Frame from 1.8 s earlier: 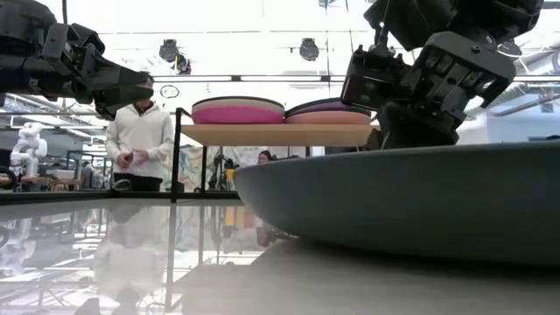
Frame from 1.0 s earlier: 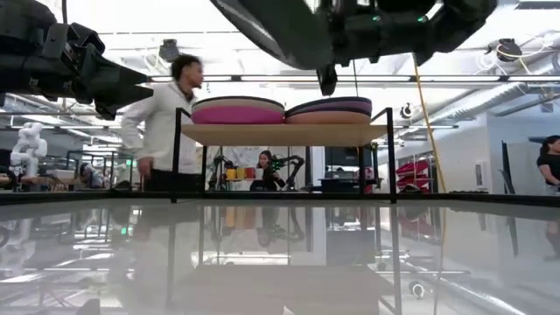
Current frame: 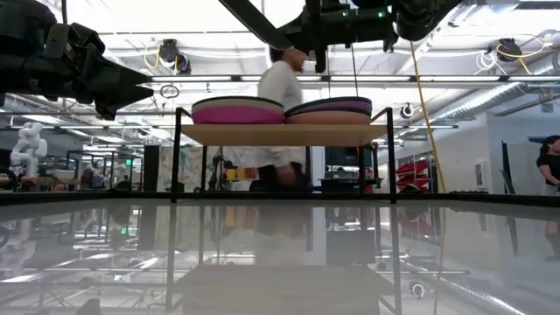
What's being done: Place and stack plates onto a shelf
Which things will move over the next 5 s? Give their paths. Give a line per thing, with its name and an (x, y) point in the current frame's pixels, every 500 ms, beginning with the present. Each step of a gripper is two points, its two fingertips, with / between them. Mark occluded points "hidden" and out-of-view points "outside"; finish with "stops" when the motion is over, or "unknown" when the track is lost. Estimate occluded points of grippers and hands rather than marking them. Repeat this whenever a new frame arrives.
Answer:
dark green plate: (251, 16) (253, 24) (243, 49) (235, 76) (234, 94) (237, 98) stops
robot's left gripper: (153, 92)/(147, 80) (153, 92)/(147, 80) (153, 90)/(147, 77) (153, 87)/(146, 75) (153, 87)/(146, 75) (153, 89)/(146, 76) (153, 78)/(146, 68) (153, 77)/(146, 66) (153, 78)/(146, 67) (152, 88)/(145, 78) (153, 79)/(146, 69)
robot's right gripper: (275, 34)/(275, 34) (282, 44)/(282, 44) (278, 60)/(278, 60) (271, 88)/(271, 88) (268, 83)/(274, 90) (281, 27)/(284, 38) (347, 1)/(347, 2) (387, 22)/(387, 22) (395, 63)/(395, 63) (404, 98)/(404, 98) (420, 79)/(420, 79)

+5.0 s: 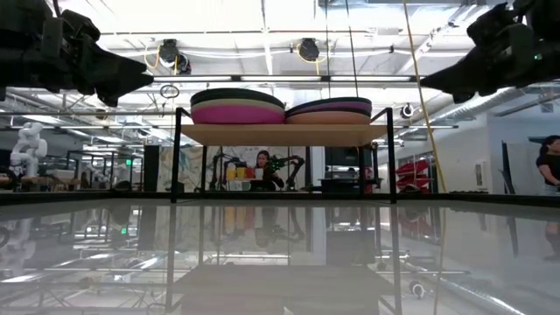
robot's left gripper: (153, 79)/(146, 69) (153, 94)/(146, 84) (152, 99)/(145, 90) stops
robot's right gripper: (420, 79)/(420, 79) (423, 111)/(423, 111) stops

